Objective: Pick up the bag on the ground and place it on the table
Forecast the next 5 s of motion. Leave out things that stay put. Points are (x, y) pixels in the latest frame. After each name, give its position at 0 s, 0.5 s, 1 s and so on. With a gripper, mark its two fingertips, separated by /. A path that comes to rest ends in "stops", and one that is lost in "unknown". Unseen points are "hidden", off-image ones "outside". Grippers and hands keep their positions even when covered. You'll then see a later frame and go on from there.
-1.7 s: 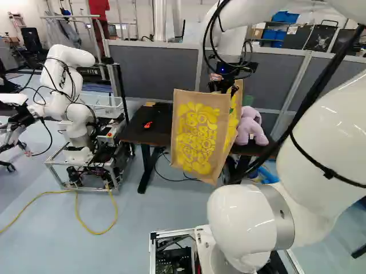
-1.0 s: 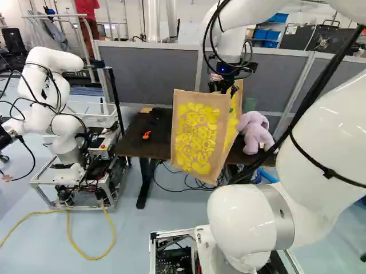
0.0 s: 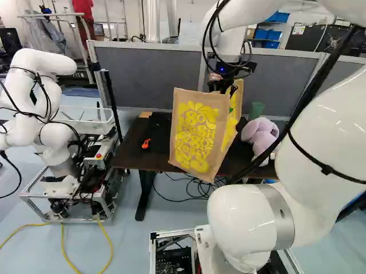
brown paper bag with yellow print: (205, 131) (205, 129) (204, 126) (202, 126) (200, 126) (198, 127) (199, 131) stops
robot's right gripper: (216, 118)/(217, 118) (215, 118)/(216, 118) (214, 114)/(215, 114) (211, 116)/(212, 116) (207, 117)/(208, 118) (206, 119)/(207, 119) (202, 117)/(212, 120) (197, 112)/(218, 119) (198, 109)/(219, 116) (199, 104)/(221, 111) (200, 100)/(224, 107)

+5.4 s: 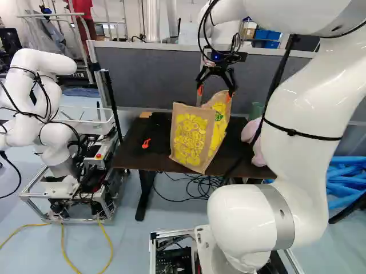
brown paper bag with yellow print: (200, 133) (200, 133) (200, 133) (199, 130) (197, 124) (194, 118) (193, 113) (191, 109) stops

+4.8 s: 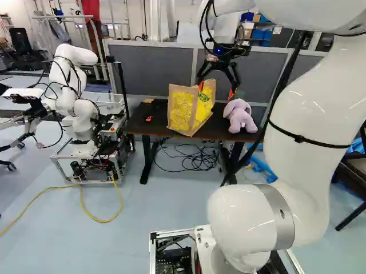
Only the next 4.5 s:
robot's right gripper: (202, 93)/(228, 100) (200, 96)/(226, 103) (198, 99)/(222, 108) (195, 103)/(219, 112) (192, 108)/(215, 116) (190, 112)/(213, 118) (189, 116)/(212, 120) (189, 119)/(213, 121) (189, 121)/(213, 121) (189, 122)/(214, 122)

